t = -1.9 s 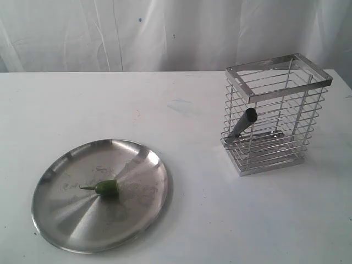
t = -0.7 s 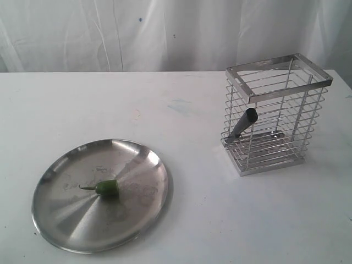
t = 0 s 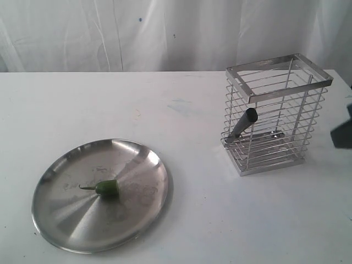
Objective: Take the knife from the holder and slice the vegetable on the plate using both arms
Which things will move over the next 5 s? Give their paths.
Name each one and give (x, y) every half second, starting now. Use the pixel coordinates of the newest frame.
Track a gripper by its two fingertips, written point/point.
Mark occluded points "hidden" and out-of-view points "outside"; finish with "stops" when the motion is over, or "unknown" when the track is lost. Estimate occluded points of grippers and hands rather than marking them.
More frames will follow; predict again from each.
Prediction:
black-handled knife: (238, 129) (238, 129) (238, 129) (238, 129) (238, 129) (238, 129) (236, 129) (235, 123) (243, 113) (257, 101) (274, 77)
wire knife holder: (273, 114) (273, 114) (273, 114) (273, 114) (273, 114) (273, 114) (270, 115) (259, 113) (253, 111) stops
robot's right gripper: (334, 150)/(334, 150) (283, 128)/(283, 128) (260, 106)/(267, 103) (241, 132)/(265, 126) (234, 125)/(262, 119) (223, 130)/(252, 125) (222, 126)/(246, 124) (231, 120)/(241, 119) (239, 109)/(251, 108) (262, 84)/(274, 83) (297, 56)/(311, 54)

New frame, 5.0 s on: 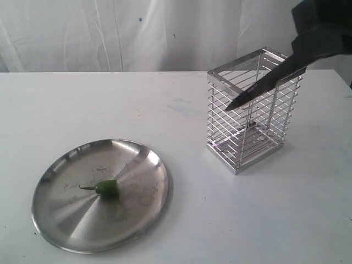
black-handled knife: (274, 77) (291, 95) (271, 110) (219, 138) (189, 134) (178, 137) (168, 162) (152, 163) (139, 172) (155, 192) (162, 195)
robot's right gripper: (297, 56)/(311, 54) (330, 71)/(342, 79) (306, 111)/(315, 120) (239, 125)/(248, 133) (208, 134)/(216, 140) (187, 155)/(195, 162) (180, 155)/(188, 161) (164, 156)/(171, 162) (147, 177)/(155, 183) (155, 223)/(163, 225) (160, 225)/(169, 227)

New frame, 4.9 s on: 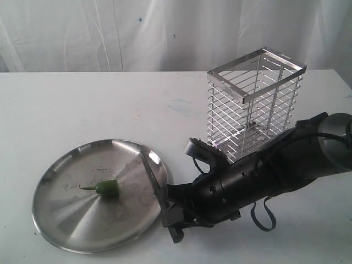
black-handled knife: (161, 195) (163, 193) (173, 185) (167, 176) (159, 175) (150, 186) (150, 196) (146, 201) (145, 202) stops
robot's right gripper: (159, 226)/(168, 227) (163, 223)/(172, 224) (161, 215)/(174, 216) (165, 200)/(176, 201) (159, 193)/(170, 194) (153, 204)/(164, 202) (148, 230)/(159, 228) (146, 228)/(160, 227) (133, 205)/(153, 205) (167, 211)/(190, 216) (153, 219)/(172, 227)

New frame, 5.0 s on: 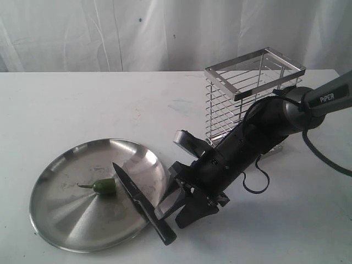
black-handled knife: (144, 203) (144, 203) (144, 203) (144, 203) (144, 203) (144, 203) (144, 203) (144, 203) (143, 201) (138, 193) (135, 161)
wire knife holder: (251, 109) (251, 109) (251, 109) (257, 106) (261, 103) stops
green pepper piece: (102, 186) (102, 186) (102, 186) (102, 186) (102, 186) (102, 186) (102, 186) (102, 186) (96, 192) (65, 224) (78, 210)
robot's right gripper: (153, 219)/(172, 227) (146, 222)/(165, 229) (157, 217)/(176, 218) (172, 172)/(191, 176) (154, 187)/(174, 192) (146, 203)/(166, 205) (146, 226)/(167, 226) (141, 241)/(162, 240) (139, 246)/(155, 245) (142, 240)/(149, 240) (148, 197)/(156, 197)

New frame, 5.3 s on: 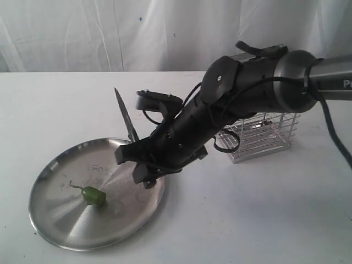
black-handled knife: (134, 138) (126, 140) (128, 153) (129, 168) (127, 165) (149, 152) (149, 157) (149, 155) (149, 154) (150, 146) (150, 146)
green pepper piece: (92, 195) (85, 204) (78, 212) (74, 217) (74, 217) (74, 217) (74, 217) (74, 217) (93, 192) (88, 169) (93, 179)
robot's left gripper: outside outside outside outside outside (48, 196)/(44, 205) (71, 193)/(60, 227) (72, 194)/(65, 225) (83, 193)/(84, 209) (79, 168)/(87, 178) (83, 184)/(94, 189)
robot's right gripper: (133, 183)/(143, 182) (128, 186)/(138, 184) (131, 199)/(141, 195) (136, 214)/(146, 210) (135, 212)/(144, 208) (152, 197)/(161, 195) (153, 199)/(163, 198) (153, 197)/(162, 196) (153, 196)/(162, 195) (152, 188)/(161, 187) (151, 186)/(160, 186)

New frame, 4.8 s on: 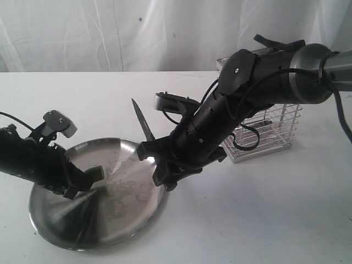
black-handled knife: (152, 144) (148, 148) (146, 150) (148, 146) (148, 148) (148, 148) (148, 148) (148, 147) (141, 150) (123, 170) (108, 189)
green pepper piece: (92, 175) (94, 184) (95, 194) (95, 201) (95, 202) (95, 197) (95, 192) (96, 186) stops
robot's left gripper: (82, 177)/(92, 183) (84, 184)/(95, 190) (83, 185)/(100, 195) (84, 176)/(96, 193) (97, 182)/(101, 207) (98, 190)/(102, 205) (94, 175)/(101, 188) (92, 173)/(105, 192) (90, 138)/(106, 156) (45, 113)/(47, 113) (89, 120)/(90, 119)
robot's right gripper: (151, 185)/(161, 185) (148, 191)/(157, 190) (148, 192)/(157, 191) (147, 187)/(157, 186) (147, 189)/(157, 188) (147, 190)/(157, 189) (147, 189)/(157, 188) (147, 188)/(157, 187) (147, 186)/(156, 185) (110, 227)/(122, 224) (103, 240)/(116, 237)

